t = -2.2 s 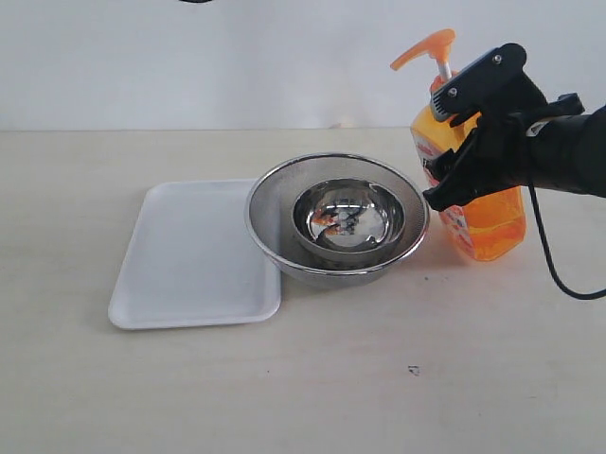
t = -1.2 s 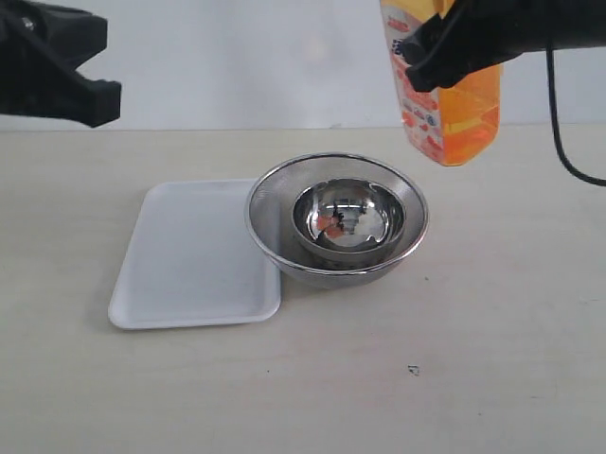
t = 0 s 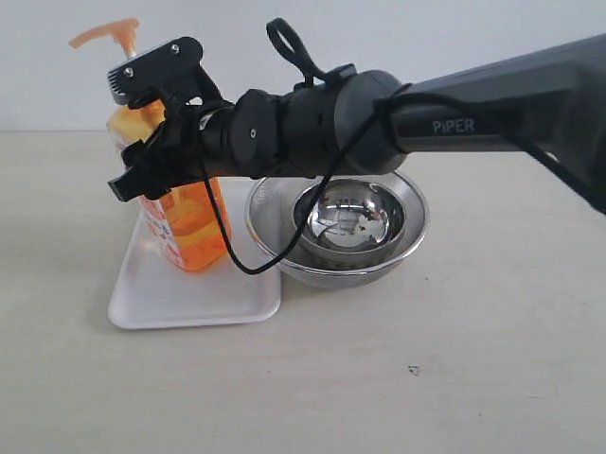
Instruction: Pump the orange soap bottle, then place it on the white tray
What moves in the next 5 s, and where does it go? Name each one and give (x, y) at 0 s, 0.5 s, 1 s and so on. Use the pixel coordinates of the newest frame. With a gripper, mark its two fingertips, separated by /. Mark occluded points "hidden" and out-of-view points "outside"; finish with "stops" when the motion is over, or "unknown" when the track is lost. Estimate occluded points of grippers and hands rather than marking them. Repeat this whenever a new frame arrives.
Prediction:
orange soap pump bottle: (169, 176) (178, 181) (178, 181) (178, 181) (178, 181) (177, 181) (172, 184) (168, 187) (164, 189) stops
robot's left gripper: outside outside outside outside (32, 146)/(37, 147) (86, 129)/(90, 130) (124, 133)/(127, 134) (125, 144)/(128, 145) (124, 142)/(127, 144) (117, 152)/(121, 153) outside
robot's right gripper: (130, 159)/(182, 129) (104, 154)/(183, 95) (194, 114)/(207, 105) (203, 109)/(208, 105) (241, 120)/(241, 120) (249, 121)/(250, 121) (229, 127)/(229, 126) (200, 143)/(200, 142) (202, 141)/(203, 141) (203, 134)/(203, 134) (291, 65)/(291, 65)

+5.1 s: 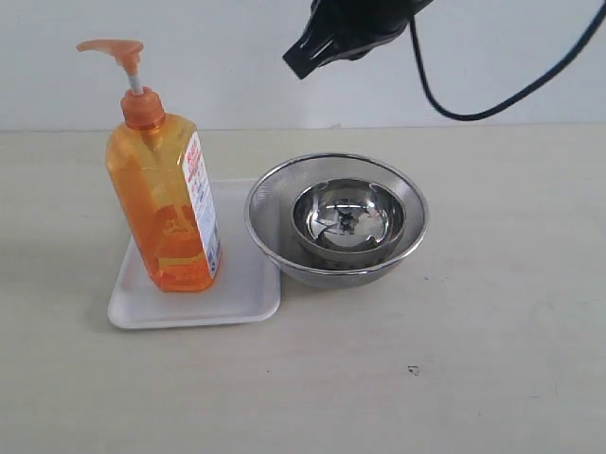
robot's right gripper: (307, 51)/(307, 51) (378, 71)/(378, 71) (446, 152)/(446, 152) (482, 120)/(482, 120) outside outside outside outside outside stops

